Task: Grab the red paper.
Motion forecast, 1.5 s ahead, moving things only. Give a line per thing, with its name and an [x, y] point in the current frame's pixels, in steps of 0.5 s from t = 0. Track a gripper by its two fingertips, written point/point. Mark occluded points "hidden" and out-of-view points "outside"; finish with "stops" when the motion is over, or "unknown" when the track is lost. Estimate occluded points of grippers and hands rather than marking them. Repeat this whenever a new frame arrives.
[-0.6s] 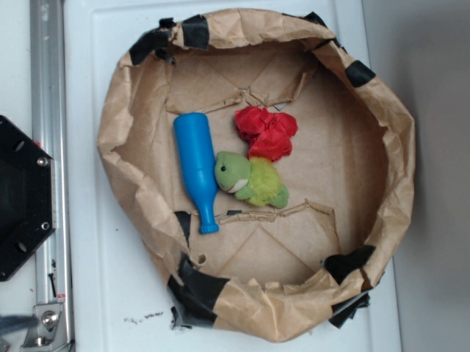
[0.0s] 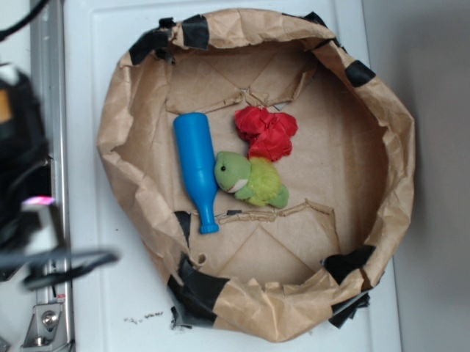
black robot gripper: [46, 220]/[35, 143] [210, 196]/[190, 134] [241, 181]/[220, 124] [271, 166]/[251, 113]

